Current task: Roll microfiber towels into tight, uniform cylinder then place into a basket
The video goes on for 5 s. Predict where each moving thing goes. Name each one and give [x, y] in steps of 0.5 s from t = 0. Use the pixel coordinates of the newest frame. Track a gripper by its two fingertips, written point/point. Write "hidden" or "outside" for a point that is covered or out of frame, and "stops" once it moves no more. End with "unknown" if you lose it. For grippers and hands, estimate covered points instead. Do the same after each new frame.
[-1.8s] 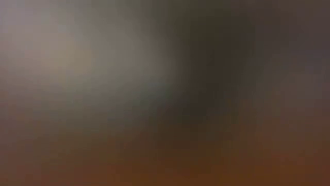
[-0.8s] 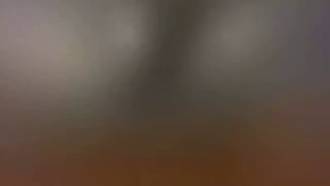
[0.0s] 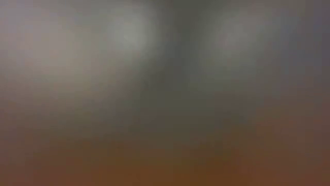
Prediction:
translucent plastic basket: [165, 93] [165, 93] [165, 93] [165, 93] [162, 98] [156, 104] [147, 106] [150, 106] [158, 102] [163, 95] [165, 93]
black robot gripper: outside outside outside [206, 137]/[217, 138] [188, 128]/[199, 129] [172, 126]/[183, 128] [163, 122]/[174, 123] [175, 111]/[180, 119] [219, 91]/[196, 121] outside outside

